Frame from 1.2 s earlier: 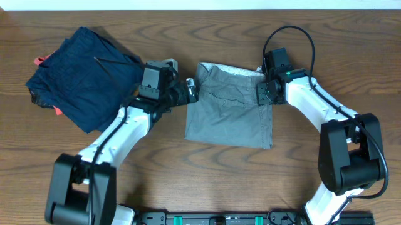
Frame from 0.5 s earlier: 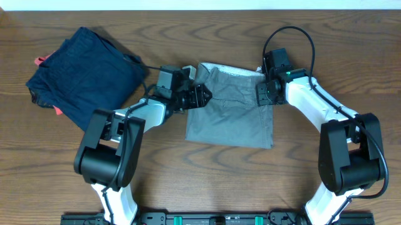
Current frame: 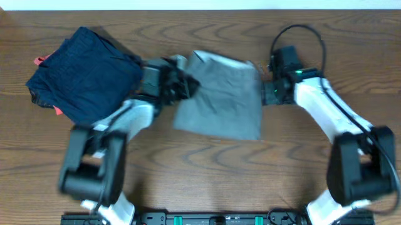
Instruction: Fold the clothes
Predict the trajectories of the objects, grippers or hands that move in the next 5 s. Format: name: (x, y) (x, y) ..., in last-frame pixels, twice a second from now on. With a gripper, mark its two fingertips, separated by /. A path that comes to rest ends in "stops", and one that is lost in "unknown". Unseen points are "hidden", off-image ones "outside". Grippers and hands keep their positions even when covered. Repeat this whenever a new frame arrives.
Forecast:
folded grey shorts: (221, 96) (96, 59) (87, 73) stops
robot's left gripper: (195, 81)/(196, 81) (68, 56)/(69, 55) (36, 104)/(50, 81) (14, 71)/(35, 49) (151, 101)/(178, 97) (128, 129)/(160, 128) (111, 141)/(147, 142) stops
robot's right gripper: (266, 96)/(287, 94) (282, 85)/(305, 85) (279, 87)/(303, 88) (272, 88)/(301, 88) (273, 92)/(302, 94) (288, 106)/(318, 111) (297, 128)/(331, 129) (291, 159)/(324, 161) (295, 141)/(330, 141) (286, 126)/(321, 120) (285, 129)/(319, 122)

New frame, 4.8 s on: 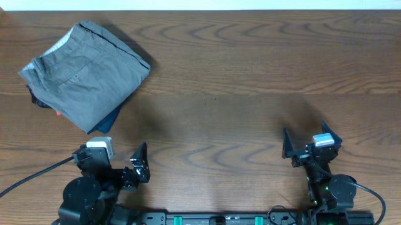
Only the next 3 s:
robot's left gripper: (110, 143)/(146, 144) (110, 143)/(146, 144) (107, 148)/(143, 146) (98, 148)/(130, 139) (104, 130)/(134, 124) stops

